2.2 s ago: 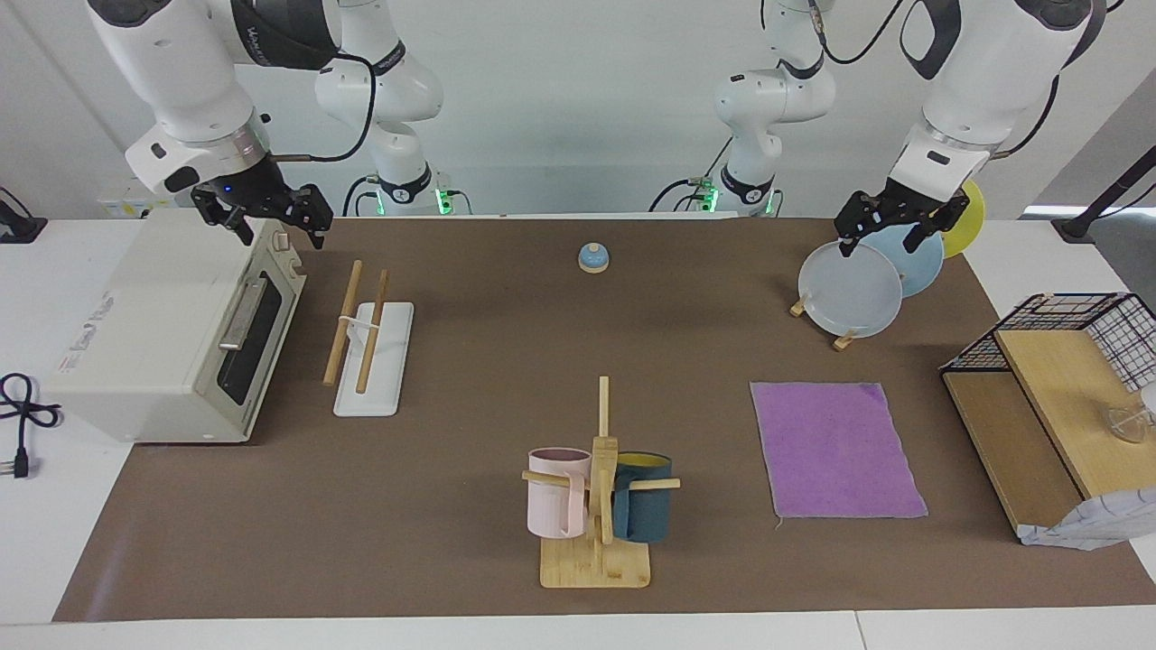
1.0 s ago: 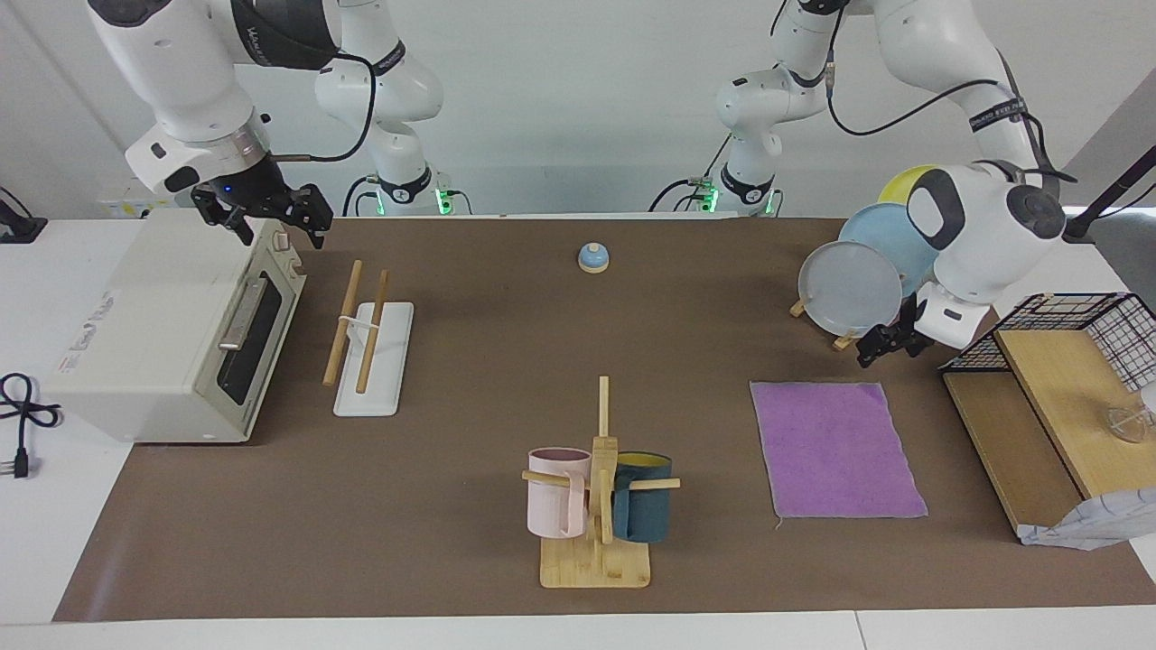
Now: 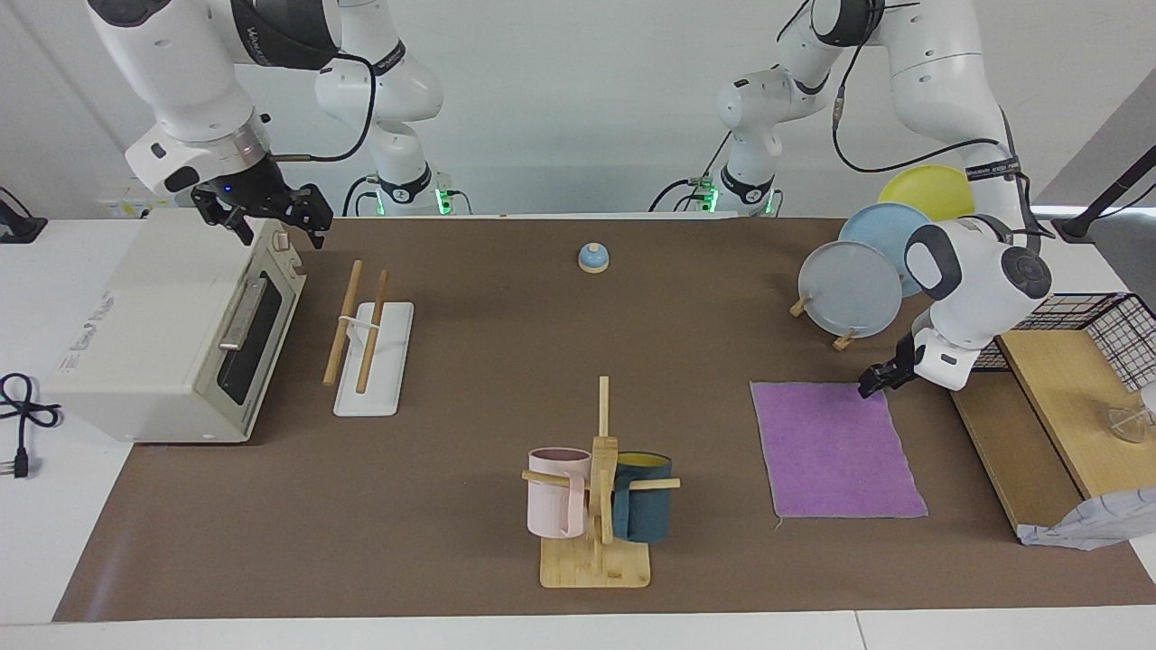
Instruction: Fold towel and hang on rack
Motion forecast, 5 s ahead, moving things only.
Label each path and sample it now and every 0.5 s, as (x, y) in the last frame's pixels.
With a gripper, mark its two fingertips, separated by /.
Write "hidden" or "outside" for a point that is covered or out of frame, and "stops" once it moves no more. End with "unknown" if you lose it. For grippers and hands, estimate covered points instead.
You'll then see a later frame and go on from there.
purple and grey towel: (836, 450) (836, 450) (836, 450) (835, 450) (813, 448) (791, 442) stops
robot's left gripper: (865, 396)/(893, 387) (870, 398)/(890, 391) (875, 396)/(876, 396) (878, 396)/(879, 396) (807, 379)/(808, 379) (751, 380)/(752, 380) (739, 378)/(769, 378) (770, 372)/(821, 371) (789, 391)/(830, 390) (782, 401)/(817, 399) (781, 403)/(807, 401)

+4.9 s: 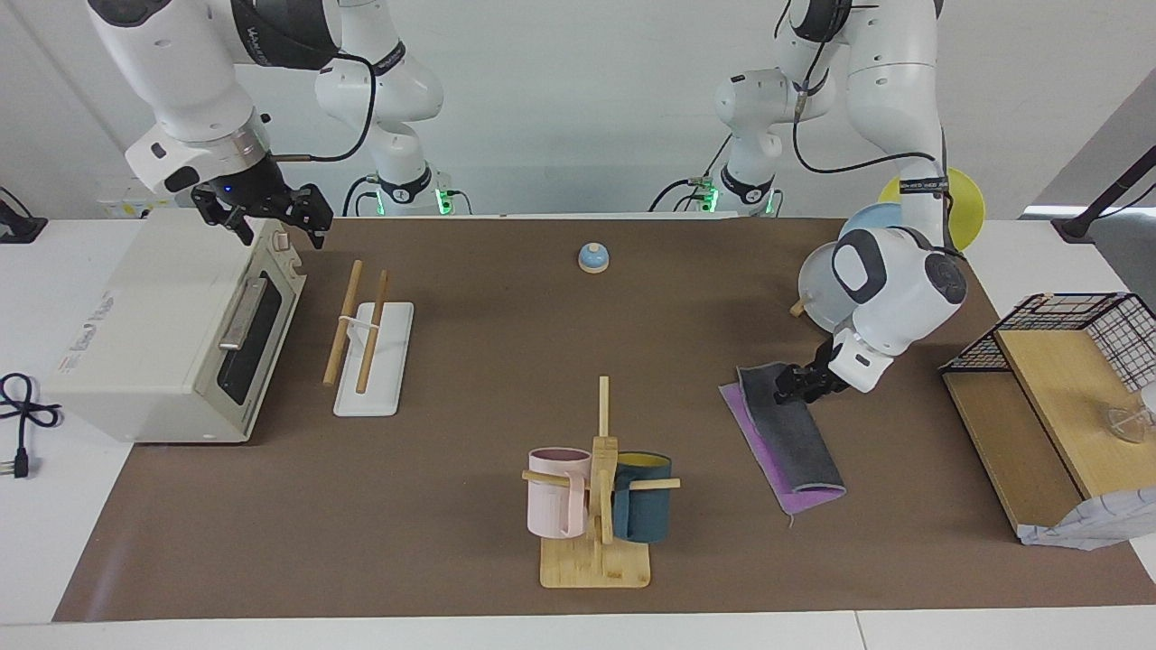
purple and grey towel: (784, 439) (784, 439) (784, 437) (781, 408) (760, 354) (730, 333) (684, 309) (650, 297) (625, 295) stops
robot's left gripper: (780, 402)/(808, 401) (786, 403)/(800, 402) (790, 402)/(791, 401) (799, 379)/(799, 379) (780, 348)/(781, 347) (754, 314)/(753, 312) (705, 290)/(704, 288) (666, 273)/(665, 272) (645, 271)/(644, 270) stops
robot's right gripper: (252, 240)/(317, 243) (252, 240)/(317, 243) (252, 240)/(317, 243) (252, 240)/(317, 243) (297, 237)/(362, 235) (387, 237)/(441, 235) (490, 235)/(512, 253) (567, 224)/(562, 262) (601, 232)/(596, 267) (596, 243)/(598, 271) (617, 248)/(623, 275)

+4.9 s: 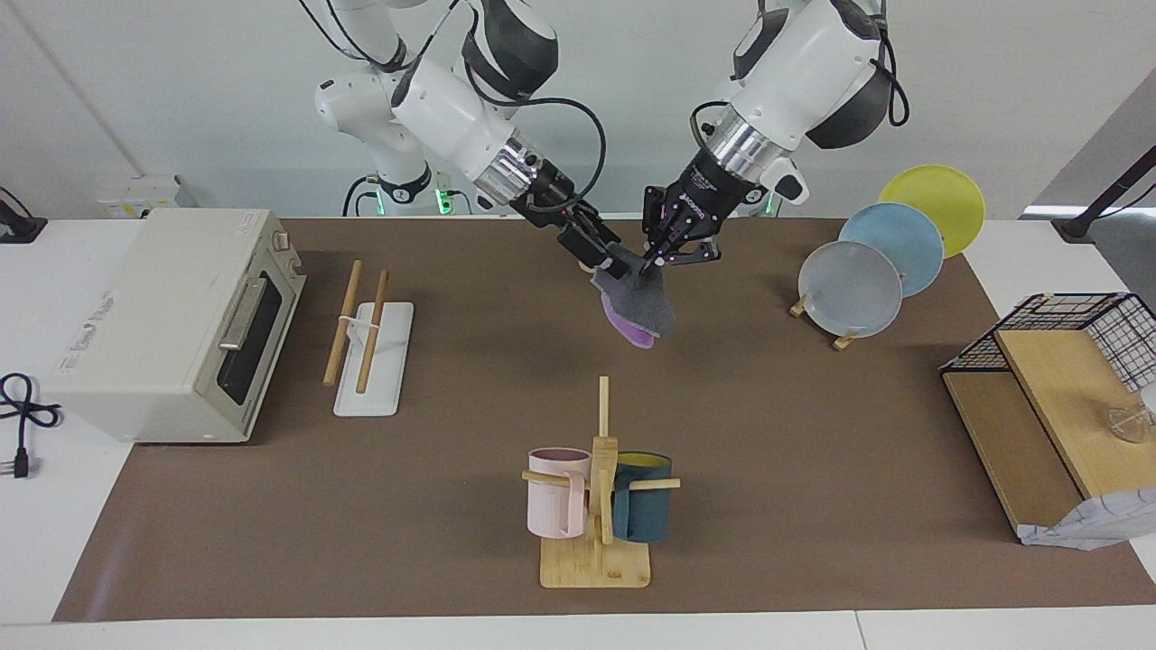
purple and grey towel: (634, 298) (633, 298) (621, 302) (583, 331) (472, 301) (395, 312) (372, 307) (353, 304) (347, 305) (349, 308) (355, 311)
robot's left gripper: (646, 272)/(645, 270) (646, 272)/(645, 270) (644, 272)/(641, 268) (651, 277)/(621, 237) (715, 306)/(695, 263) (794, 315)/(798, 285) (827, 306)/(858, 286) (861, 270)/(912, 260) (862, 246)/(919, 241) (858, 249)/(917, 246) (858, 253)/(917, 251)
robot's right gripper: (617, 246)/(623, 273) (616, 267)/(618, 279) (602, 285)/(602, 286) (583, 279)/(583, 280) (437, 264)/(438, 264) (380, 267)/(381, 266) (331, 273)/(332, 273) (295, 278)/(296, 278) (287, 284)/(288, 284) (284, 293)/(285, 293) (287, 296)/(289, 296)

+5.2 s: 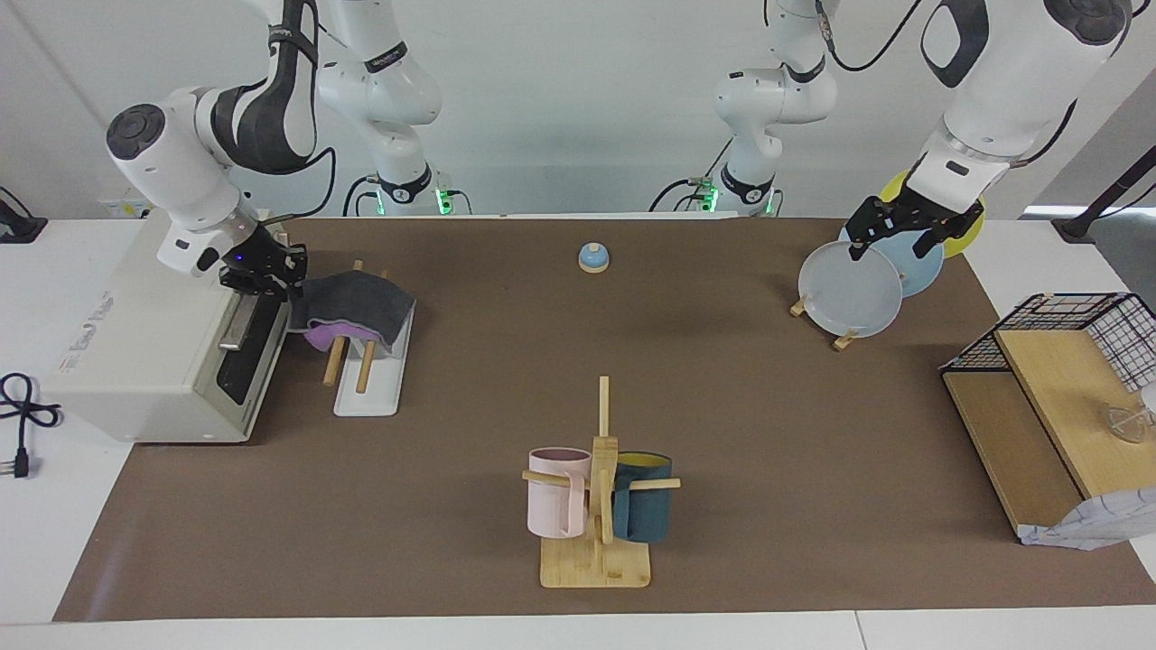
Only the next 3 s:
robot's right gripper: (286, 297)/(297, 294) (262, 295)/(315, 278) (265, 263)/(329, 251) (273, 243)/(336, 238) stops

